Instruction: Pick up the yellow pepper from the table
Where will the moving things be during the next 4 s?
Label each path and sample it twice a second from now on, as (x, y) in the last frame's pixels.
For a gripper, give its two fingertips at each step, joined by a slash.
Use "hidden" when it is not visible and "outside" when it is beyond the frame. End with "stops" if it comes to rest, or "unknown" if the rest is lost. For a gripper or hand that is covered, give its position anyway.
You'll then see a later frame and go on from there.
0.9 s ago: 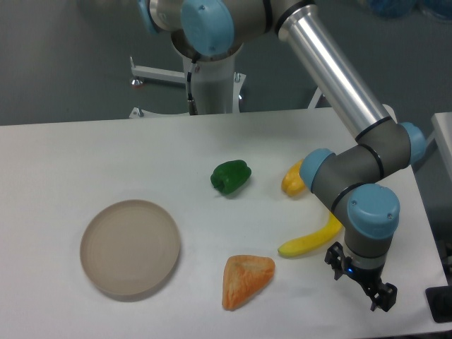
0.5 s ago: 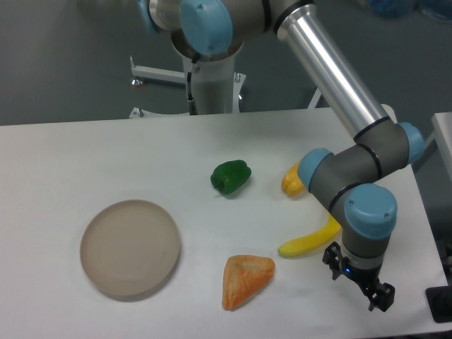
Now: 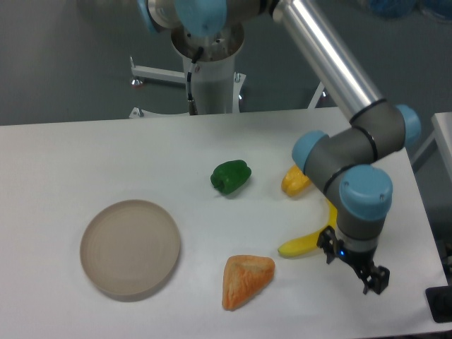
yellow pepper: (299, 179) (299, 179) (299, 179) (299, 179) (298, 179) (298, 179) (296, 179) (298, 188) (297, 213)
gripper: (367, 294)/(333, 266) (350, 232)/(318, 205) (336, 191)/(307, 166) (322, 185)/(296, 161) (323, 178)/(297, 155) (317, 179)/(292, 155) (311, 176)/(297, 162) (314, 184)/(301, 172) (312, 213)/(298, 201)

